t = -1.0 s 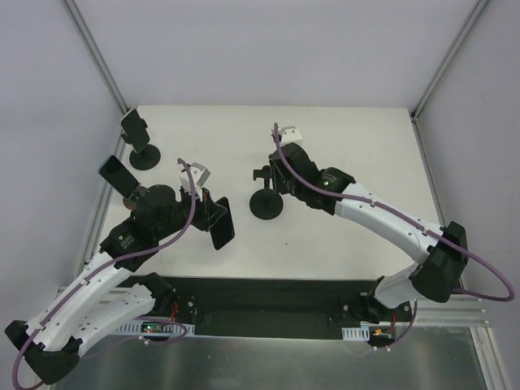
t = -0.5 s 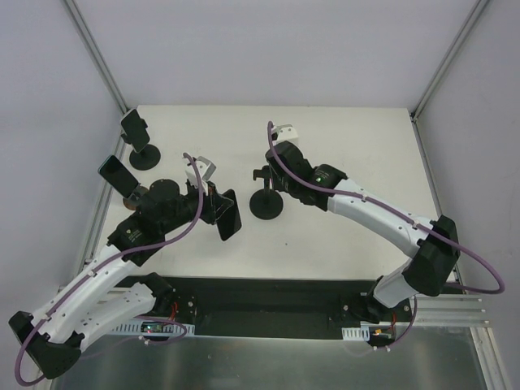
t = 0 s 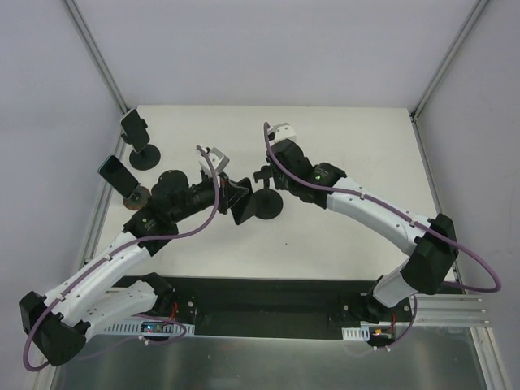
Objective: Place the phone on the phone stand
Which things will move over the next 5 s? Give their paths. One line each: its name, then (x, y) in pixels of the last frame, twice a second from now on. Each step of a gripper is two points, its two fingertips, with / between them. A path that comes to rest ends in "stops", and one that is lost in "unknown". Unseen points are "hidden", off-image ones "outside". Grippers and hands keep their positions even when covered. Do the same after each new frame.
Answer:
black smartphone: (242, 202) (269, 184) (274, 179) (269, 176) (267, 176) (264, 178) (266, 181) (262, 176) (237, 167) (196, 185) (156, 192)
black phone stand with round base: (266, 194) (265, 197) (268, 196) (265, 195) (266, 196) (265, 196) (266, 196) (262, 192) (239, 185) (200, 206) (160, 215)
robot's left gripper: (247, 187)/(248, 188) (282, 178)/(282, 179) (289, 175)/(289, 176) (276, 169)/(276, 170) (273, 165)/(274, 166) (271, 170)/(271, 171) (264, 165)/(265, 166) (261, 149)/(262, 150) (248, 155)/(250, 155) (200, 174)/(201, 174) (143, 185)/(145, 186)
robot's right gripper: (280, 173)/(281, 173) (279, 170)/(279, 169) (278, 171)/(279, 170) (276, 168)/(276, 167) (280, 171)/(280, 170) (276, 172)/(276, 172) (275, 167)/(276, 167) (264, 187)/(264, 187) (290, 185)/(312, 184) (275, 228)/(290, 218) (276, 236)/(288, 223)

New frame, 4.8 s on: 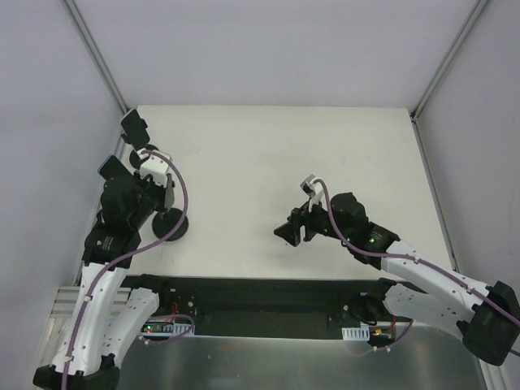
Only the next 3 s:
black smartphone: (166, 193) (145, 192) (130, 192) (123, 194) (121, 198) (117, 203) (115, 203)
black phone stand with round base: (169, 214) (150, 215) (136, 215) (129, 217) stops
robot's left gripper: (167, 181)/(168, 182) (140, 182)/(141, 182) (130, 178)/(131, 178) (123, 180)/(125, 181) (111, 184)/(120, 186) (81, 178)/(118, 179) (105, 142)/(144, 140)
robot's right gripper: (274, 231)/(287, 219) (279, 238)/(290, 224) (281, 238)/(291, 223) (281, 240)/(290, 224) (281, 240)/(290, 225) (281, 241)/(290, 225) (306, 222)/(328, 214)

